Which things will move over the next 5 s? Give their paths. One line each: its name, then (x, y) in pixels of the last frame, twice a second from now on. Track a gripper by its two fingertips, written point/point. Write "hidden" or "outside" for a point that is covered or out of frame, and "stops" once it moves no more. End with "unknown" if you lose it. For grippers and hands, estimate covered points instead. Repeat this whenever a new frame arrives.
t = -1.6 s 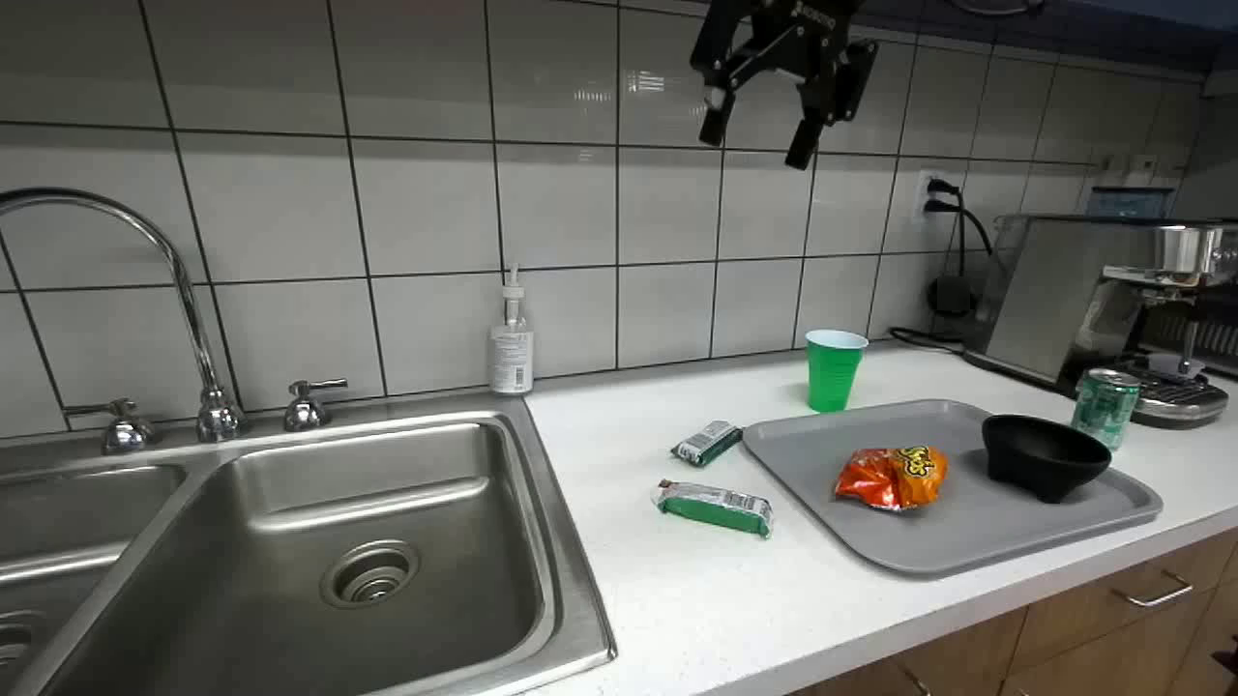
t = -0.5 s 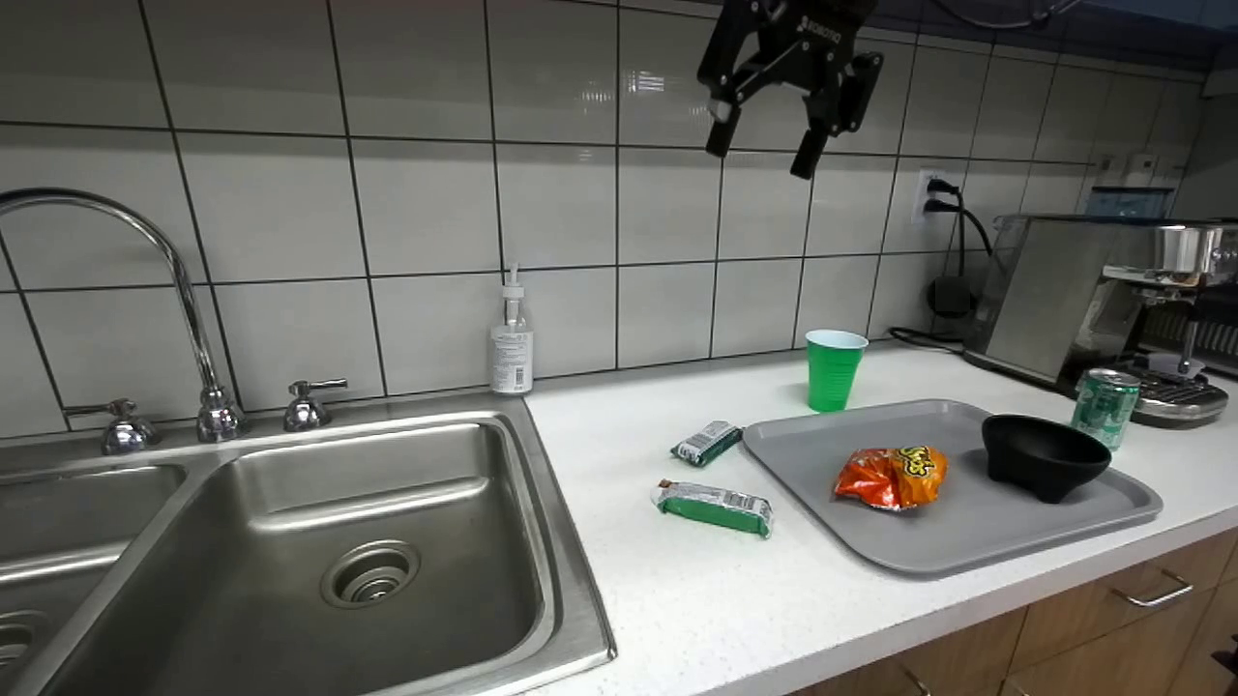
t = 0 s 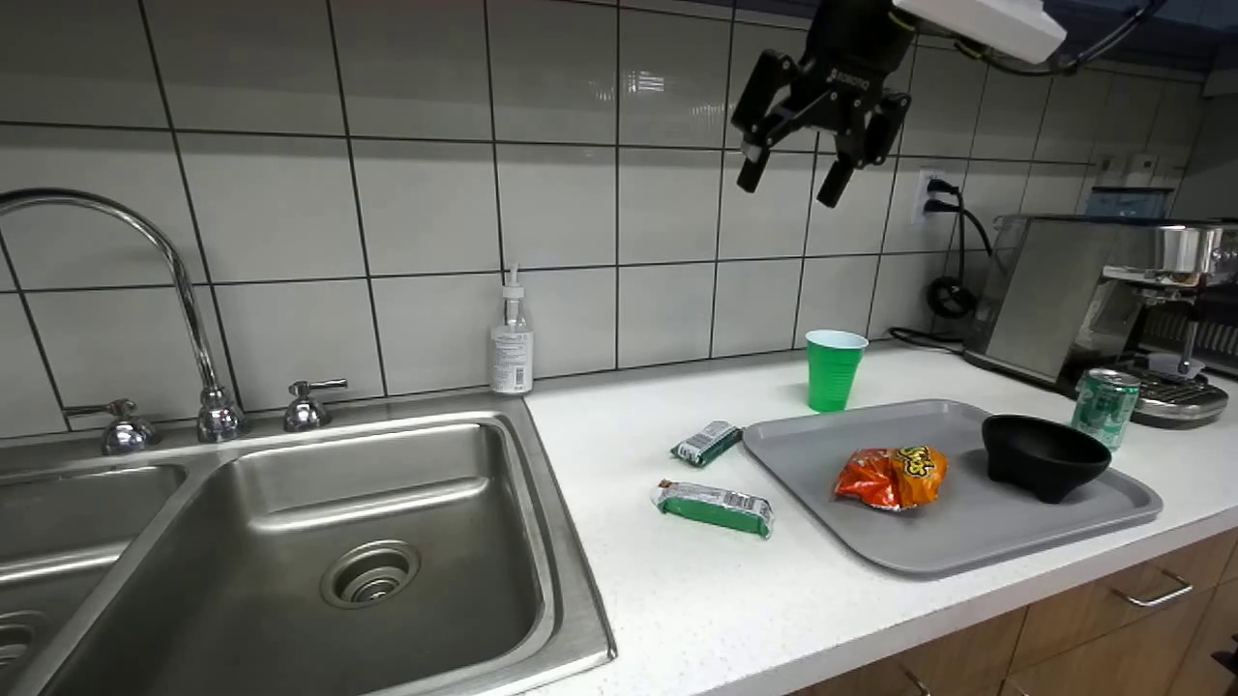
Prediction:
gripper: (821, 201)/(749, 190) (854, 218)/(784, 212) (901, 233)/(830, 231) (949, 257)/(876, 260) (999, 295)/(920, 299) (1038, 343)/(953, 345) (1048, 380)/(962, 377) (1038, 407)/(956, 401) (1021, 433)/(940, 421) stops

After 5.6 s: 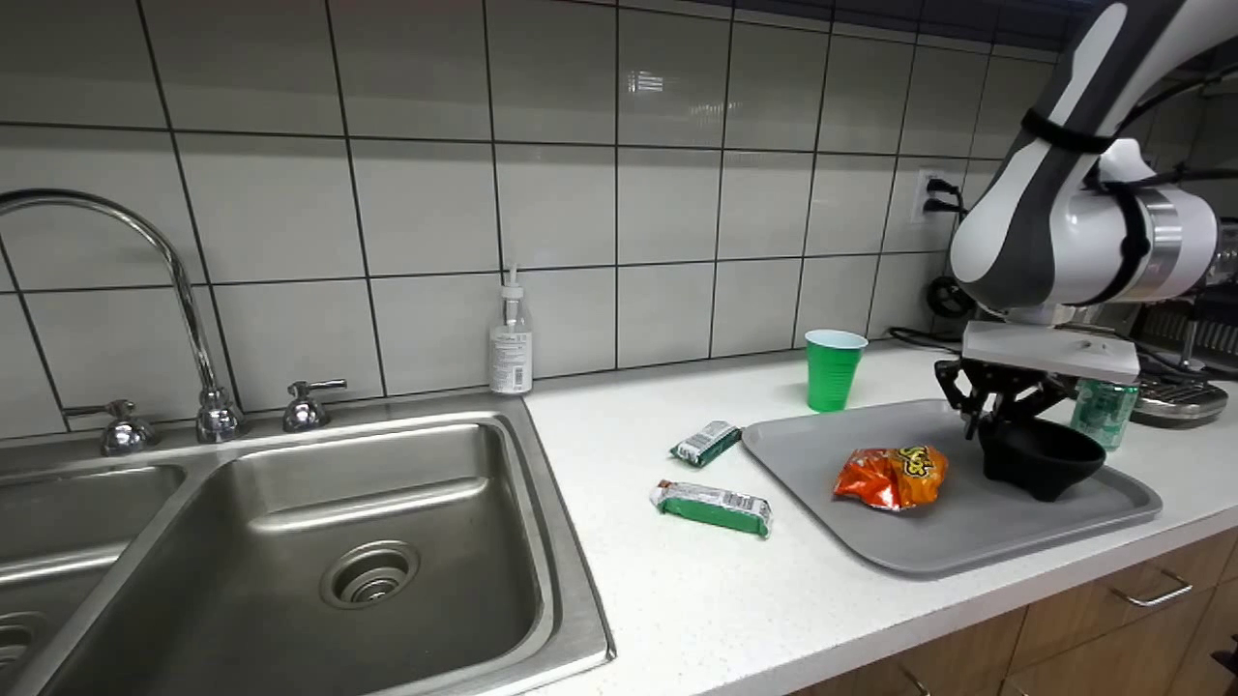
black bowl: (1041, 456) (1032, 447) (1021, 427) (1014, 393) (1014, 379) (1014, 367) (1011, 361) (1001, 366) (989, 371) (985, 376) (986, 381)
gripper: (985, 439)/(968, 437) (976, 427)/(969, 426) (967, 407)/(961, 406) (963, 376)/(957, 375) (967, 344)/(961, 344) (968, 341)/(962, 341) (973, 347)/(967, 347) (961, 355)/(955, 355) (951, 360)/(946, 360) stops

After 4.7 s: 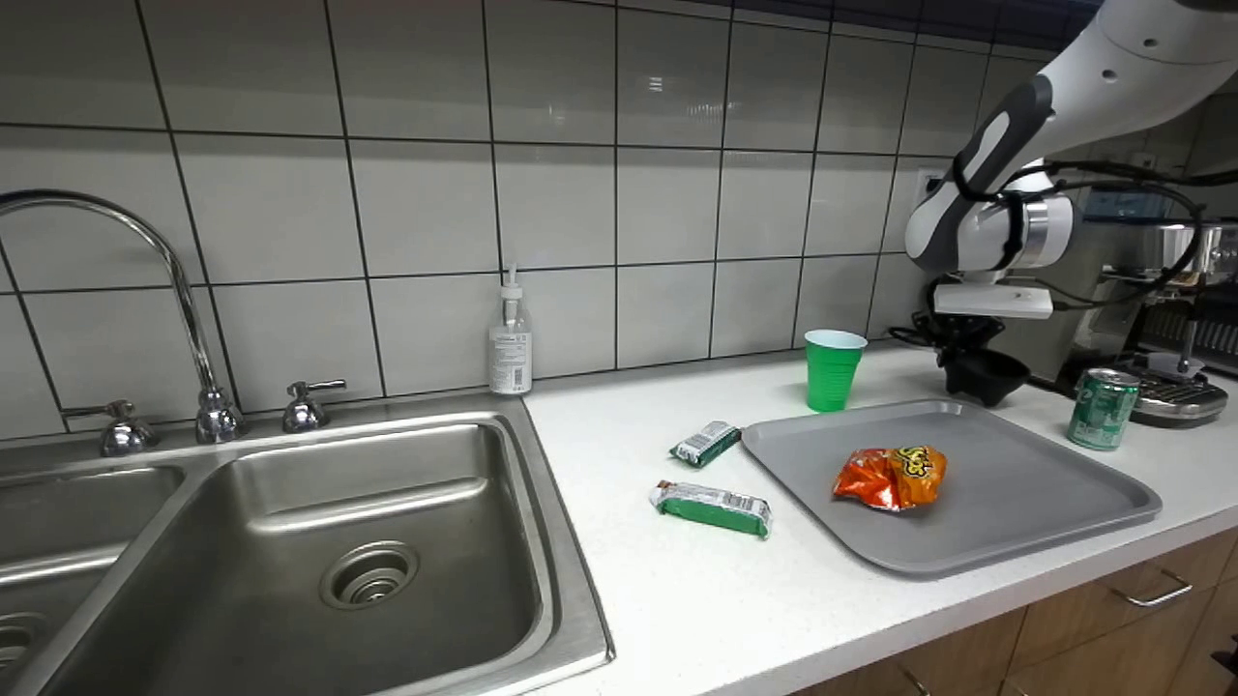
gripper: (948, 365)/(943, 365) (957, 366)/(941, 365) (973, 353)/(925, 352) (982, 338)/(924, 336) (998, 335)/(938, 333) (1031, 338)/(965, 335) (1075, 340)/(1002, 337) (1131, 348)/(1050, 343) (1178, 367)/(1088, 360) (1195, 378)/(1102, 368) (1185, 381)/(1093, 370)

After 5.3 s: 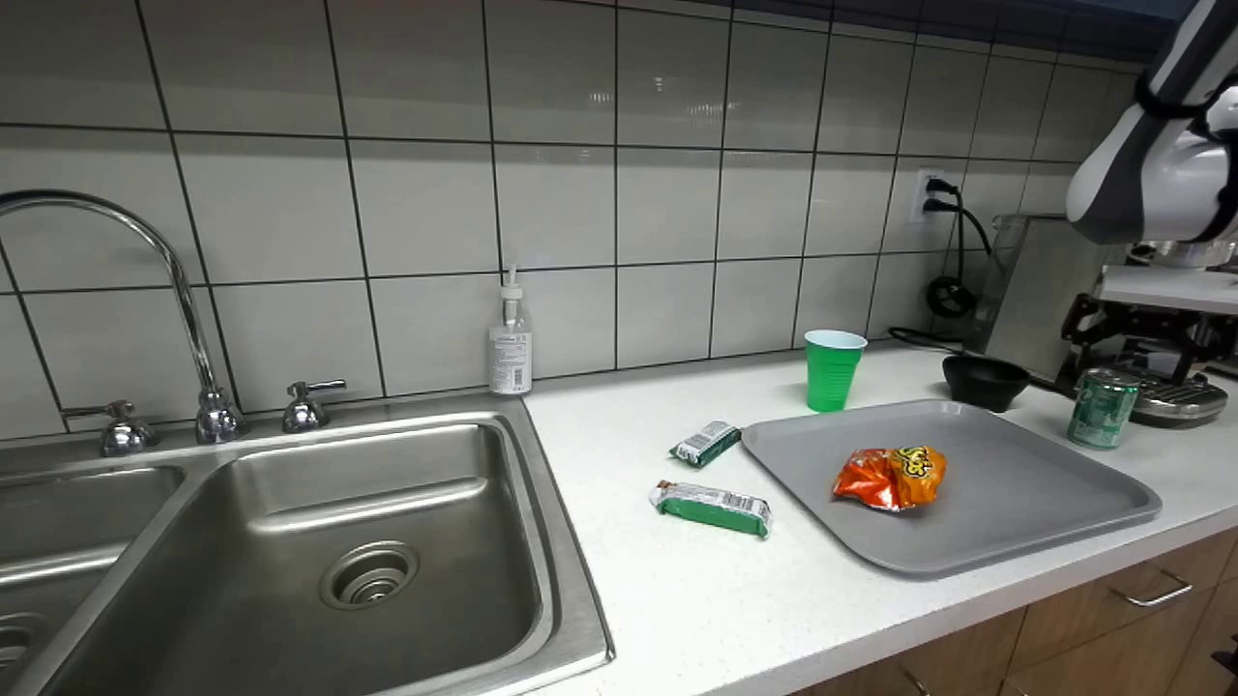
green soda can: (1103, 410) (1103, 410) (1103, 410) (1103, 410) (1105, 410) (1085, 405) (1061, 394) (1046, 391) (1031, 396) (1016, 403) (1002, 411)
gripper: (1174, 381)/(1085, 370) (1168, 384)/(1082, 373) (1161, 391)/(1077, 381) (1156, 398)/(1076, 388) (1137, 401)/(1082, 394) (1118, 395)/(1064, 389) (1088, 382)/(1037, 376) (1080, 380)/(1028, 375) (1052, 385)/(1002, 380) (1031, 397)/(982, 394) (1026, 398)/(972, 396)

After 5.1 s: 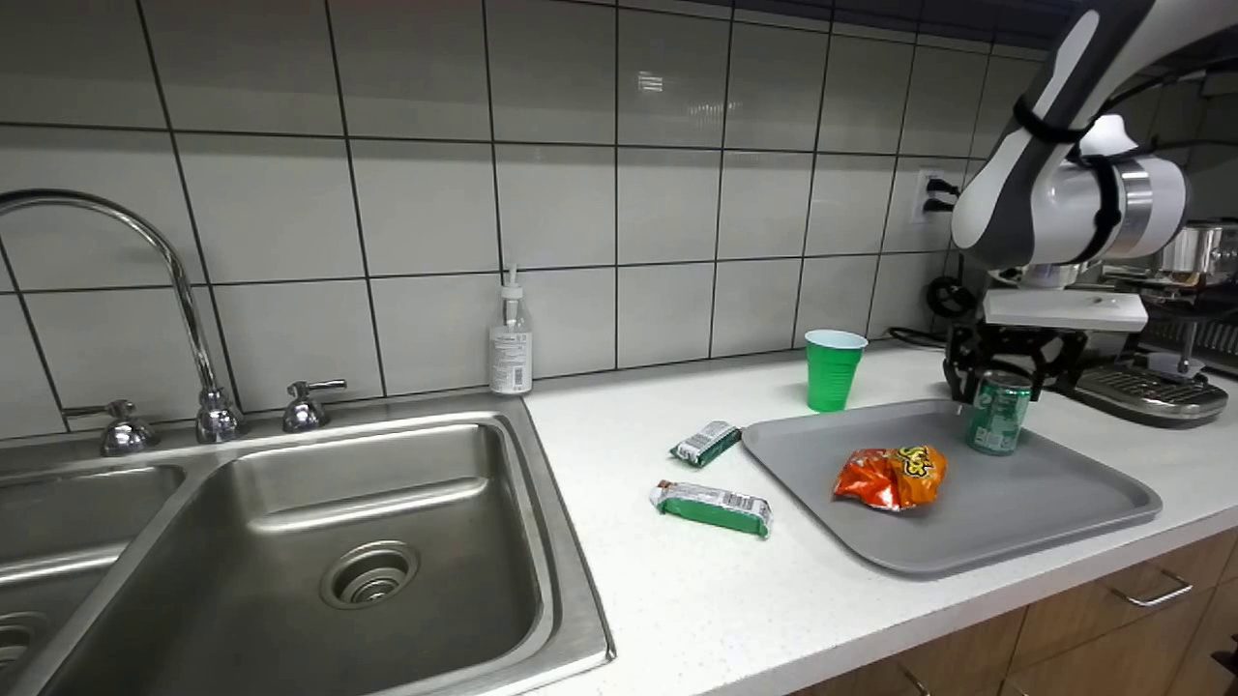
gripper: (1029, 397)/(970, 394) (1036, 384)/(962, 381) (1023, 379)/(949, 377) (1000, 386)/(926, 385) (963, 393)/(892, 395) (939, 411)/(878, 422) (948, 432)/(898, 449) (946, 430)/(904, 450) (937, 438)/(901, 462) (917, 445)/(884, 470) (907, 452)/(874, 478)

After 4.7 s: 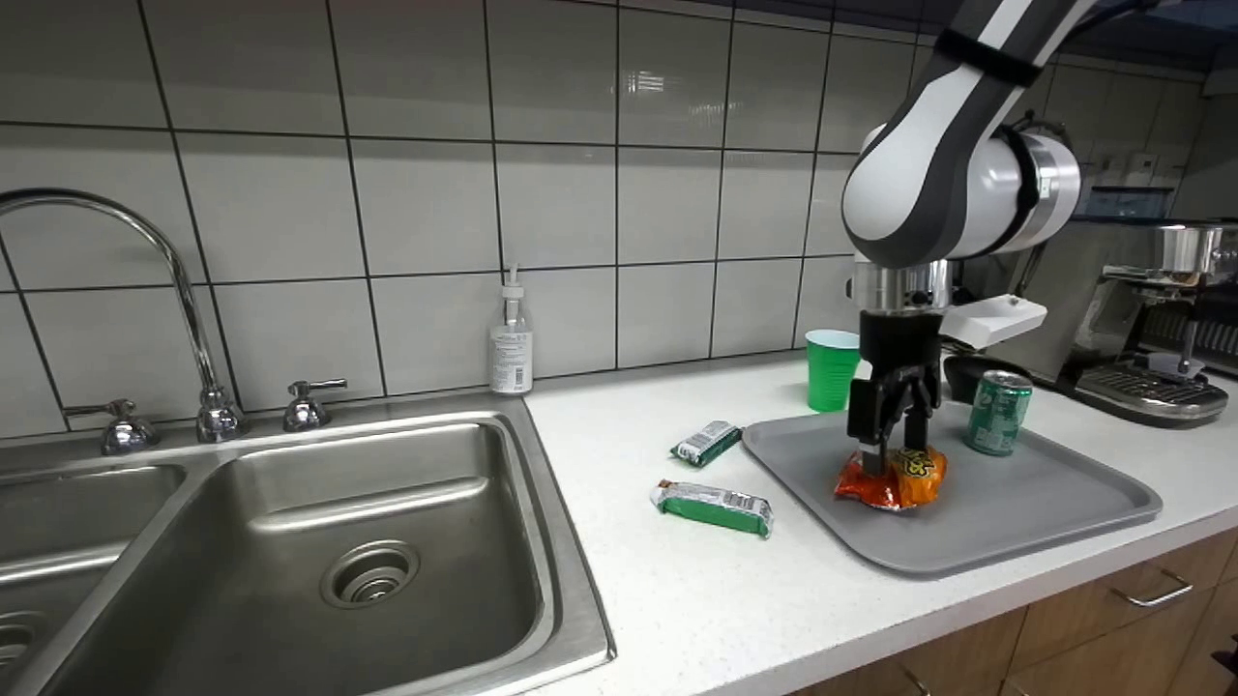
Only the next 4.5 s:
orange Cheetos bag: (892, 478) (892, 478) (893, 480) (887, 487) (884, 485) (884, 483) (878, 456) (875, 424) (877, 391) (896, 363)
gripper: (911, 449)/(878, 474) (904, 454)/(872, 480) (901, 456)/(869, 482) (891, 471)/(877, 483) (884, 476)/(883, 476) (884, 473)/(884, 473) (882, 443)/(882, 444) (880, 410)/(880, 410) (882, 376)/(882, 376) (902, 346)/(902, 346)

